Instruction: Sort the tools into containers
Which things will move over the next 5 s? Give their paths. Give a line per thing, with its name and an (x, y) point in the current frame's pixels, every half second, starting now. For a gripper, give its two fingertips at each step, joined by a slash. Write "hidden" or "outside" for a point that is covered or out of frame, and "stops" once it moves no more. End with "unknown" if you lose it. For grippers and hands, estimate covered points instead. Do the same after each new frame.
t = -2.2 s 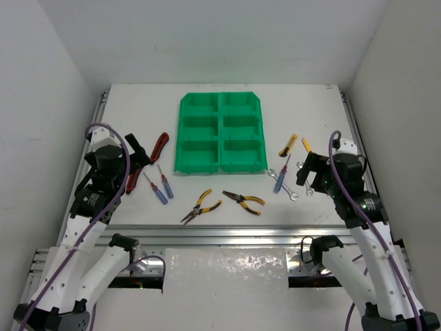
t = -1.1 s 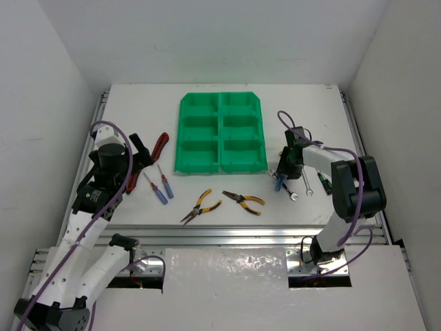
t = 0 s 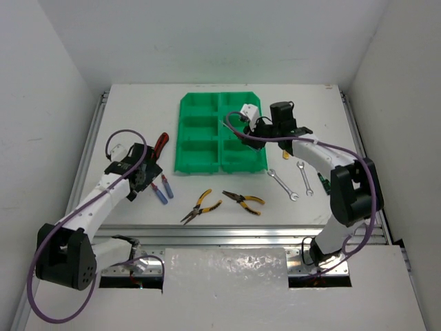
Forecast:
blue and red screwdriver: (239, 134) (238, 149) stops
blue and red screwdriver: (156, 190) (155, 190) (154, 194) (188, 147) (218, 148) (237, 152) (236, 153) (236, 153) (236, 153) (236, 153) hidden
blue and red screwdriver: (165, 183) (165, 183) (165, 183) (165, 183) (165, 183) (165, 183) (165, 183) (164, 185) (163, 188) hidden (246, 150)
robot's left gripper: (136, 192)/(154, 175) (143, 201)/(157, 187) (152, 192)/(153, 191) (184, 146)/(186, 144) (225, 142)/(227, 140) (216, 153)/(230, 138) (154, 187)/(169, 173) (164, 185)/(168, 182) (180, 171)/(181, 170) (234, 139)/(236, 138) (236, 149)/(248, 137)
robot's right gripper: (242, 141)/(244, 138) (236, 148)/(244, 129) (236, 158)/(245, 136) (258, 139)/(280, 131) (272, 142)/(296, 138) (271, 144)/(294, 140) (265, 149)/(287, 144) (263, 151)/(285, 145) (266, 149)/(288, 144) (272, 147)/(296, 143) (266, 152)/(288, 147)

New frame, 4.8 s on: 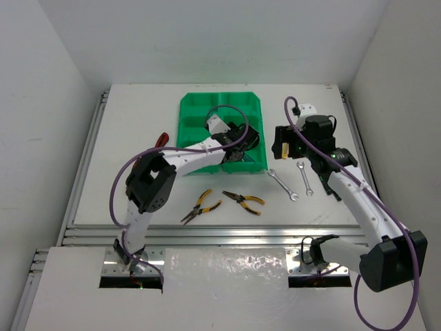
yellow combination pliers: (245, 202) (245, 202) (245, 202) (245, 202) (247, 203) (247, 196) (247, 150) (241, 119) (240, 128) stops
robot's left gripper: (232, 149)/(242, 140) (210, 143)/(228, 127) (136, 164)/(156, 147) (133, 167)/(159, 156) (117, 172)/(140, 158) (113, 174)/(135, 160) (117, 174)/(141, 161) (130, 171)/(155, 162) (125, 171)/(150, 159) (97, 182)/(115, 161) (98, 181)/(117, 161)
robot's right gripper: (273, 147)/(296, 144) (233, 180)/(248, 165) (232, 206)/(242, 191) (233, 203)/(237, 194) (233, 198)/(234, 197) (236, 189)/(237, 187) (240, 145)/(242, 143) (230, 110)/(231, 108) (221, 130)/(232, 109) (202, 217)/(197, 199) (195, 216)/(191, 203)

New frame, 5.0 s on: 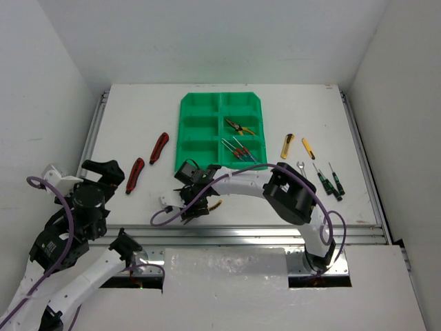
yellow needle-nose pliers: (201, 207) (200, 208) (200, 208) hidden hidden hidden (232, 140) (236, 110) (239, 127) stops
robot's left gripper: (98, 181)/(117, 161) (97, 181)/(115, 161) (97, 180)/(116, 160) (98, 180)/(117, 160) (98, 179)/(118, 160) (99, 179)/(119, 160) (100, 178)/(119, 159) (101, 177)/(121, 159) (105, 175)/(126, 158) (110, 172)/(133, 157) (114, 171)/(137, 156)
robot's right gripper: (196, 217)/(191, 204) (193, 216)/(191, 210) (199, 209)/(197, 203) (206, 173)/(207, 168) (214, 160)/(216, 156) (220, 154)/(222, 149) (222, 139)/(225, 135) (231, 106)/(234, 103) (233, 122)/(238, 114) (270, 104)/(290, 104) (278, 132)/(290, 134)

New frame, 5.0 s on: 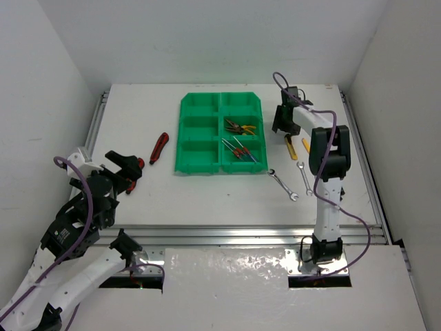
large yellow box cutter: (291, 147) (295, 152) (295, 153) (286, 148) (270, 127) (246, 99) (239, 107) stops
slim yellow box cutter: (308, 148) (308, 148) (308, 148) (308, 148) (308, 148) hidden (308, 148) (308, 148) (302, 145) (256, 106) (242, 107)
robot's left gripper: (114, 171)/(137, 156) (116, 170)/(139, 156) (117, 169)/(141, 156) (122, 168)/(146, 155) (142, 167)/(168, 160) (149, 170)/(175, 164) stops
robot's right gripper: (278, 132)/(290, 134) (276, 135)/(291, 138) (276, 139)/(295, 141) (285, 145)/(288, 145) (263, 119)/(266, 118) (237, 93)/(239, 91) (247, 106)/(263, 96) (305, 144)/(319, 143) (304, 149)/(304, 149) (255, 101)/(255, 101) (239, 103)/(248, 93)

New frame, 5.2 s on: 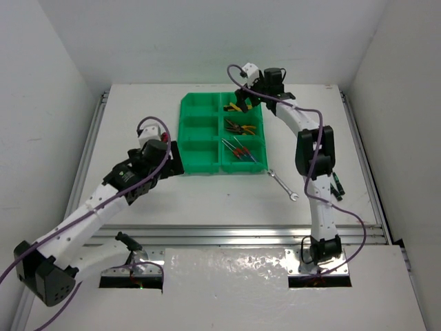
red and black utility knife: (159, 148) (159, 148) (158, 147) (164, 115) (186, 84) (205, 99) (206, 110) stops
red and black utility knife: hidden (135, 176) (135, 176) (135, 176) (135, 176) hidden (135, 176) (135, 176) (134, 173) (170, 102) hidden
robot's left gripper: (153, 168)/(178, 163) (141, 127)/(164, 124) (153, 148)/(168, 146) (152, 128)/(158, 127) (190, 79)/(195, 80) (198, 88)/(208, 94) (142, 69)/(168, 66) (120, 177)/(142, 168) (133, 179)/(137, 178) (155, 111)/(161, 109) (191, 74)/(196, 76)
robot's right gripper: (237, 102)/(251, 89) (255, 120)/(274, 109) (252, 156)/(267, 146) (254, 154)/(270, 143) (254, 156)/(271, 147) (251, 158)/(267, 149) (248, 162)/(262, 152) (246, 169)/(256, 157) (247, 170)/(256, 156) (252, 162)/(269, 155) (262, 166)/(282, 161)

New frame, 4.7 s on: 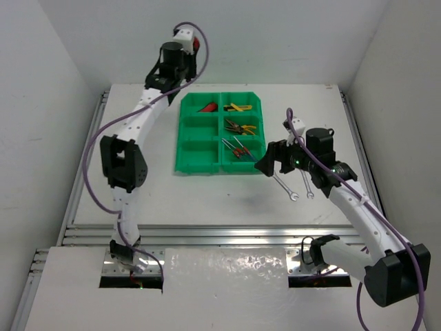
red and black utility knife: (194, 57) hidden (204, 103) stops
large silver wrench: (283, 185) (283, 185) (283, 185) (284, 185) (285, 189) (264, 155) (216, 110) (199, 129) stops
robot's left gripper: (186, 64)/(192, 64) (194, 87)/(198, 89) (195, 91)/(212, 102) (158, 54)/(186, 51) (152, 100)/(178, 93) (150, 118)/(173, 109) (149, 142)/(173, 139) (149, 143)/(173, 141) (152, 145)/(176, 143) (160, 149)/(183, 148) (161, 150)/(184, 150)
robot's right gripper: (255, 165)/(272, 158) (267, 168)/(289, 163) (273, 180)/(294, 176) (274, 184)/(285, 180) (282, 182)/(282, 182) (270, 160)/(270, 160) (212, 99)/(212, 99) (195, 120)/(203, 108) (290, 160)/(310, 157) (292, 182)/(309, 180) (302, 181)/(302, 181)

